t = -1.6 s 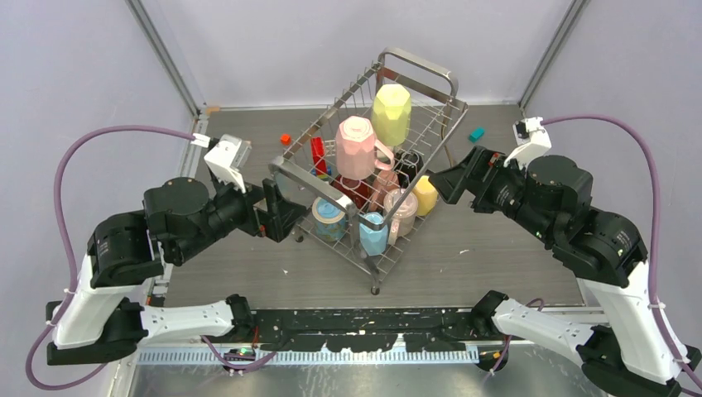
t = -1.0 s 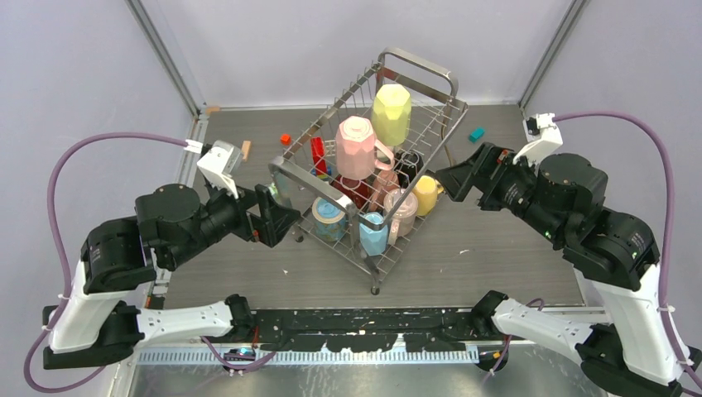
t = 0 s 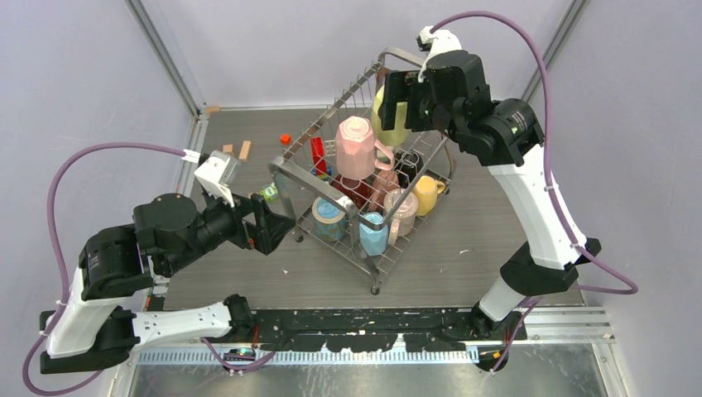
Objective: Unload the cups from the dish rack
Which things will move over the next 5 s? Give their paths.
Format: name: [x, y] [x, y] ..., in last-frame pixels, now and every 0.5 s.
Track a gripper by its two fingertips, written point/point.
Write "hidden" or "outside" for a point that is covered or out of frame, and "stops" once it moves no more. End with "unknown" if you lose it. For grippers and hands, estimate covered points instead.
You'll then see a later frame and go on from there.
yellow-green faceted mug: [392, 114] [390, 114] [389, 115] [389, 115] [395, 115] [400, 114] [388, 116] [368, 118] [368, 115] [368, 112] [331, 110]
robot's left gripper: [264, 203]/[298, 219] [266, 204]/[300, 220] [268, 206]/[302, 221] [276, 208]/[309, 222] [293, 205]/[323, 218] [313, 188]/[336, 202] [341, 165]/[362, 177] [345, 145]/[363, 153] [360, 133]/[373, 139] [378, 132]/[382, 134] [384, 134]/[386, 136]
robot's right gripper: [381, 112]/[422, 108] [375, 116]/[415, 106] [371, 118]/[408, 106] [374, 113]/[408, 104] [386, 104]/[423, 100] [404, 101]/[437, 104] [374, 110]/[395, 121] [365, 106]/[380, 120] [366, 108]/[379, 122] [366, 104]/[376, 119] [376, 111]/[384, 125]

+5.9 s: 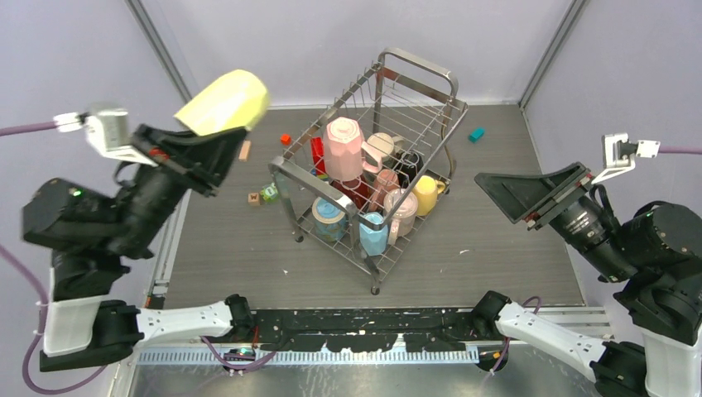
yellow-green faceted mug: [223, 106] [194, 119] [183, 123] [194, 153] [211, 181] [225, 189] stops
robot's left gripper: [247, 123]/[250, 125] [208, 134]/[213, 134] [212, 109]/[217, 108] [192, 155]/[195, 153] [220, 173]/[222, 171] [236, 184]/[239, 183] [237, 187]/[240, 186] [232, 185]/[242, 180] [220, 155]/[243, 142] [235, 99]/[269, 85] [272, 103]/[311, 101]
robot's right gripper: [473, 171]/[485, 172] [461, 194]/[485, 196] [464, 208]/[488, 209] [468, 218]/[493, 219] [461, 226]/[487, 226] [466, 233]/[493, 233] [465, 234]/[492, 234] [463, 235]/[490, 235] [465, 237]/[493, 238] [467, 234]/[496, 235] [465, 228]/[494, 230]

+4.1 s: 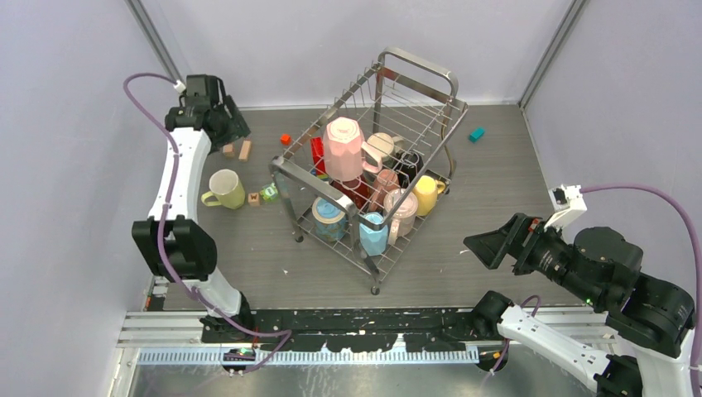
pink faceted mug: [347, 149] [347, 149] [347, 149] [347, 149] [347, 149] [348, 147] [350, 144] [351, 141] [359, 132] [371, 120] [373, 110]
robot's left gripper: [220, 148]/[245, 135] [238, 95]/[273, 82] [279, 107]/[317, 108] [313, 129]/[353, 145] [323, 134]/[361, 156] [327, 135]/[363, 158] [335, 138]/[363, 155] [332, 134]/[364, 150] [340, 124]/[373, 132] [358, 117]/[379, 114] [375, 108]/[384, 92]
robot's right gripper: [465, 237]/[493, 238] [467, 234]/[496, 235] [463, 228]/[493, 229] [459, 225]/[490, 226] [456, 225]/[487, 226] [454, 226]/[485, 227] [453, 227]/[484, 227] [448, 217]/[477, 218] [442, 186]/[469, 183] [426, 159]/[455, 147] [389, 148]/[414, 130]

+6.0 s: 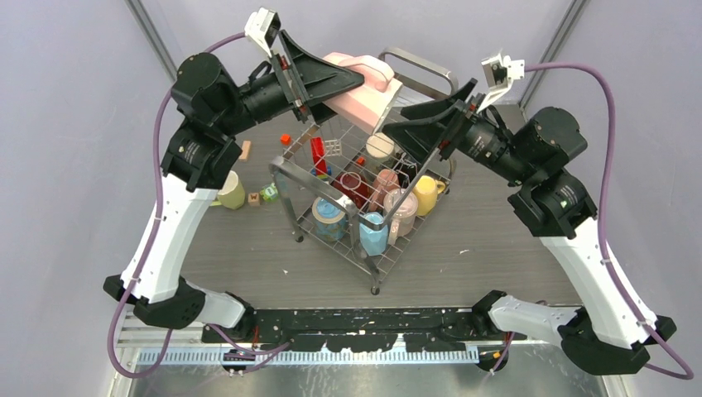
pink faceted mug: [361, 92] [364, 91] [366, 88] [366, 84] [375, 83] [399, 74] [428, 85] [457, 117] [486, 148] [496, 170] [487, 179]
robot's left gripper: [361, 95]/[362, 76] [365, 97]/[365, 77] [370, 95]/[367, 73] [373, 94]/[368, 68] [370, 101]/[373, 77] [359, 97]/[368, 84] [318, 124]/[332, 128] [255, 169]/[278, 184] [249, 214]/[276, 222] [267, 247]/[292, 250] [273, 258]/[297, 261]
robot's right gripper: [385, 125]/[403, 108] [378, 97]/[386, 90] [378, 89]/[382, 85] [383, 81]/[383, 80] [388, 90]/[389, 90] [413, 87]/[415, 87] [463, 72]/[465, 73] [519, 97]/[522, 99] [529, 159]/[532, 160] [509, 181]/[511, 183] [497, 186]/[499, 188]

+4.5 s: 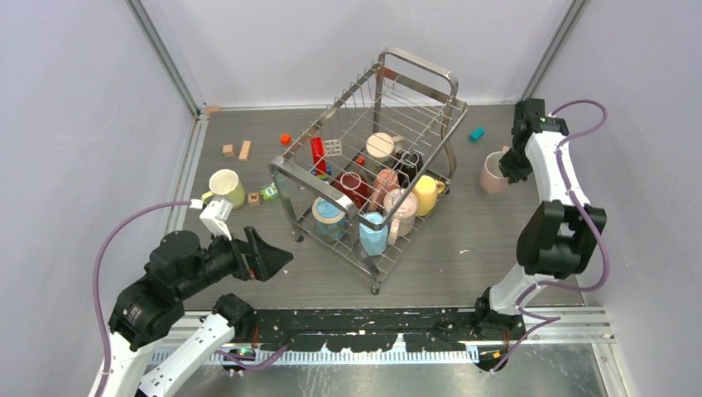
robot's left gripper: [267, 248]/[293, 252] [273, 258]/[297, 261] [277, 262]/[301, 263] [277, 261]/[301, 263] [277, 260]/[302, 261] [280, 259]/[305, 259] [281, 256]/[307, 255] stops
robot's right gripper: [509, 181]/[511, 182] [497, 187]/[499, 188] [491, 179]/[503, 189] [490, 158]/[510, 178] [451, 191]/[473, 207] [422, 214]/[443, 225] [389, 229]/[413, 233] [390, 225]/[410, 229] [402, 226]/[416, 229] [397, 230]/[408, 230] [401, 228]/[408, 228]

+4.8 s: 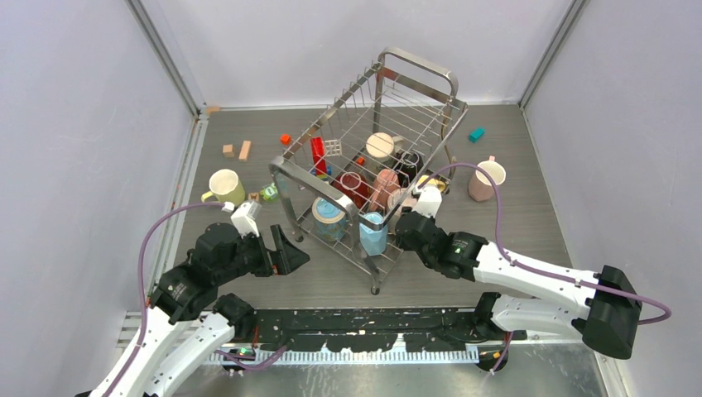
pale pink iridescent mug: [401, 214] [406, 215] [412, 215] [427, 215] [454, 206] [458, 183] [445, 147] [429, 115] [400, 104] [370, 93] [352, 88]
robot's left gripper: [283, 257]/[309, 255] [284, 257]/[309, 255] [284, 257]/[309, 254] [286, 259]/[309, 256] [289, 251]/[308, 250] [291, 216]/[308, 218] [304, 164]/[315, 169] [336, 136]/[347, 130] [343, 119]/[347, 109] [346, 105]/[341, 96] [345, 98]/[342, 95]
robot's right gripper: [399, 228]/[407, 228] [405, 228]/[412, 228] [412, 225]/[420, 225] [426, 225]/[434, 226] [451, 218]/[459, 220] [491, 201]/[499, 203] [485, 159]/[493, 161] [434, 130]/[442, 132] [389, 119]/[395, 121] [379, 109]/[384, 112] [368, 108]/[371, 110]

